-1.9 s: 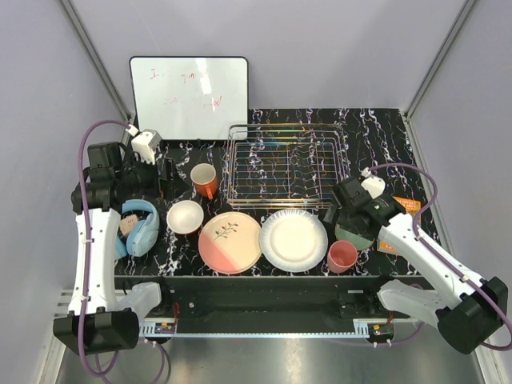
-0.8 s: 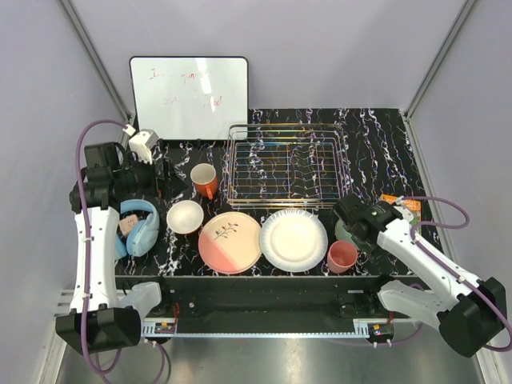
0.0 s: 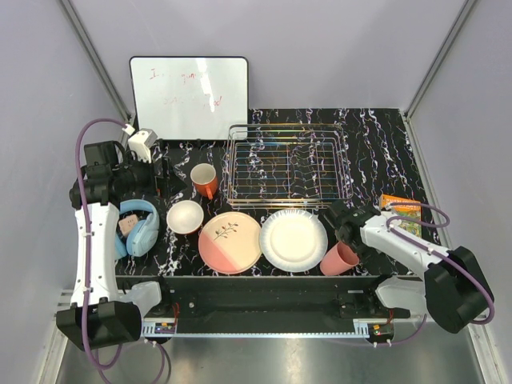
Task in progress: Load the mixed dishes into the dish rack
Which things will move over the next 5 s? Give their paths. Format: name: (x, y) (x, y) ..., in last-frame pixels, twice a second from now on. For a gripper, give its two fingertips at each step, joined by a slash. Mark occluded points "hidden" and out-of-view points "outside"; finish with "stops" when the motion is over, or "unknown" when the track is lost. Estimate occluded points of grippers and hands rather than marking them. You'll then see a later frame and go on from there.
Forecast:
green bowl: hidden hidden (351, 229) (348, 224) (346, 215) hidden hidden (334, 136) (323, 138) (327, 139) (330, 143)
pink cup: (339, 259) (355, 269) (366, 276) stops
robot's left gripper: (163, 179)/(186, 184) (163, 179)/(185, 184) (161, 179)/(184, 184) (160, 179)/(183, 184) (161, 179)/(183, 184) (162, 181)/(184, 185) (162, 184)/(184, 188) (160, 187)/(182, 190) (156, 186)/(179, 190) (153, 187)/(175, 191) (152, 188)/(175, 192)
robot's right gripper: (354, 235)/(369, 255) (353, 227)/(367, 248) (355, 233)/(367, 250) (360, 237)/(360, 238) (366, 223)/(366, 223) (374, 172)/(374, 172) (353, 139)/(353, 139) (339, 129)/(339, 129) (331, 132)/(331, 132) (334, 133)/(334, 133) (337, 137)/(337, 137)

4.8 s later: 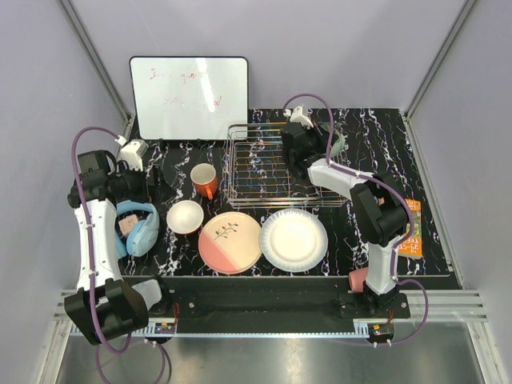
green bowl: (330, 140) (329, 149) (330, 155) hidden hidden hidden (328, 157) stops
orange bowl with white inside: (185, 217) (185, 217) (185, 217) (185, 217) (185, 217) (185, 217) (185, 217) (185, 217) hidden (247, 158) (295, 165)
robot's left gripper: (153, 189)/(175, 192) (152, 189)/(174, 193) (151, 194)/(174, 200) (151, 211)/(173, 225) (164, 234)/(179, 256) (174, 222)/(187, 245) (178, 222)/(190, 240) (186, 230)/(187, 231) (187, 234)/(187, 234) (218, 169)/(218, 169) (293, 167)/(293, 167)
robot's right gripper: (338, 136)/(338, 136) (334, 142)/(334, 142) (324, 146)/(339, 140) (345, 127)/(369, 127) (349, 150)/(376, 156) (346, 160)/(372, 166) (347, 160)/(372, 167) (351, 159)/(376, 167) (355, 163)/(381, 171) (361, 167)/(386, 178) (379, 170)/(399, 187)

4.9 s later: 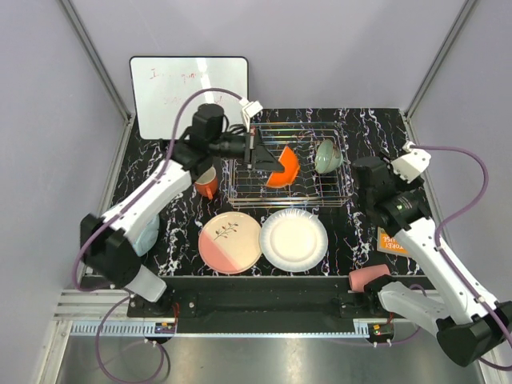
orange bowl with white inside: (283, 167) (323, 164) (339, 175) (342, 176) (335, 172) (334, 184) stops
robot's left gripper: (284, 168)/(284, 168) (328, 160)/(328, 160) (343, 174)/(343, 173) (340, 165)/(340, 165) (338, 167)/(338, 166) (336, 183)/(338, 181) (335, 189)/(347, 182) (304, 180)/(320, 191) (243, 177)/(259, 198) (228, 180)/(244, 202) (210, 185)/(228, 209)
robot's right gripper: (378, 169)/(400, 186) (377, 173)/(397, 190) (375, 174)/(394, 190) (373, 178)/(392, 194) (369, 180)/(389, 195) (372, 180)/(392, 195) (367, 185)/(387, 200) (334, 225)/(350, 237) (316, 246)/(332, 257) (312, 239)/(324, 248) (315, 242)/(320, 247)

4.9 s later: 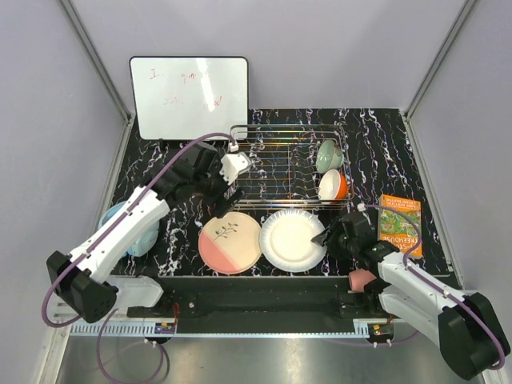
white plate: (294, 240) (296, 237) (304, 244) (312, 178) hidden (300, 115) (296, 120) (298, 119) (304, 123) (307, 128) (306, 130)
robot's left gripper: (216, 184)/(233, 208) (201, 183)/(220, 207) (195, 181)/(217, 202) (204, 173)/(227, 189) (211, 177)/(233, 191) (211, 174)/(233, 187) (208, 173)/(229, 185) (208, 174)/(228, 187) (208, 174)/(228, 187) (211, 180)/(228, 190) (216, 182)/(228, 192)
robot's right gripper: (313, 240)/(322, 248) (313, 238)/(314, 239) (326, 244)/(326, 245) (338, 171)/(338, 171) (321, 127)/(322, 126) (307, 112)/(307, 111) (300, 117)/(300, 117) (304, 114)/(304, 113) (309, 121)/(309, 120) (313, 129)/(313, 129) (311, 130)/(311, 130)

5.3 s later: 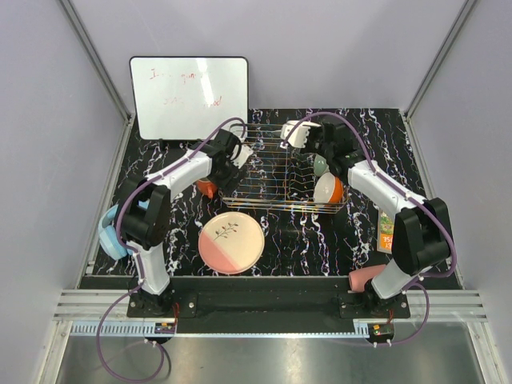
green bowl: (326, 161) (326, 162) (326, 164) (327, 166) (331, 169) (334, 170) stops
orange bowl with white inside: (328, 190) (327, 191) (327, 192) (328, 194) (331, 197) (334, 199) (338, 198) stops
white plate: (306, 130) (306, 132) (306, 133) (306, 135) (307, 137) (310, 139) (317, 140) stops
wire dish rack: (285, 168) (284, 169) (283, 171) (284, 172) (287, 173) (290, 175) (294, 174) stops
robot's left gripper: (214, 180)/(229, 193) (210, 162)/(229, 178) (221, 156)/(240, 172) (218, 156)/(234, 169) (229, 162)/(234, 166) (232, 161)/(237, 165) (234, 163)/(239, 167) (234, 163)/(239, 167) (233, 164)/(238, 168) (214, 135)/(236, 154) (180, 210)/(199, 232)
robot's right gripper: (311, 131)/(311, 130) (312, 132)/(312, 132) (312, 135)/(312, 134) (314, 136)/(314, 135) (315, 137)/(315, 137) (323, 136)/(324, 135) (335, 130)/(342, 121) (331, 140)/(350, 121) (324, 142)/(347, 122) (308, 162)/(338, 148) (264, 243)/(286, 230)

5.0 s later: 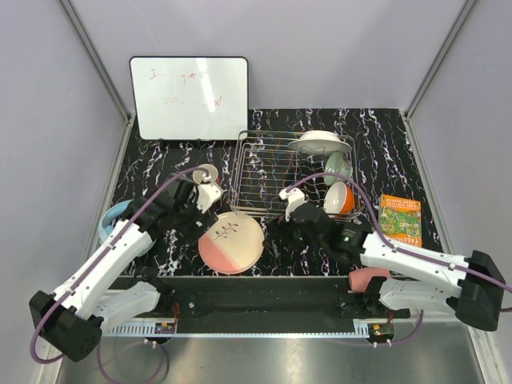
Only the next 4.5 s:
pink and cream plate: (231, 242) (231, 242) (231, 242) (231, 242) (230, 246) (227, 255) (227, 256) (218, 260) (214, 262) (212, 263)
robot's left gripper: (180, 210)/(199, 232) (188, 218)/(205, 238) (197, 219)/(211, 236) (207, 220)/(216, 232) (211, 224)/(212, 224) (208, 231)/(208, 231) (213, 225)/(213, 225) (220, 225)/(220, 225) (206, 225)/(209, 230) (196, 230)/(203, 241)
robot's right gripper: (264, 243)/(286, 231) (258, 247)/(277, 238) (256, 253)/(275, 244) (256, 256)/(275, 247) (256, 257)/(275, 248) (252, 255)/(271, 246) (246, 255)/(264, 244) (240, 259)/(251, 250) (246, 255)/(246, 255) (251, 258)/(251, 258)

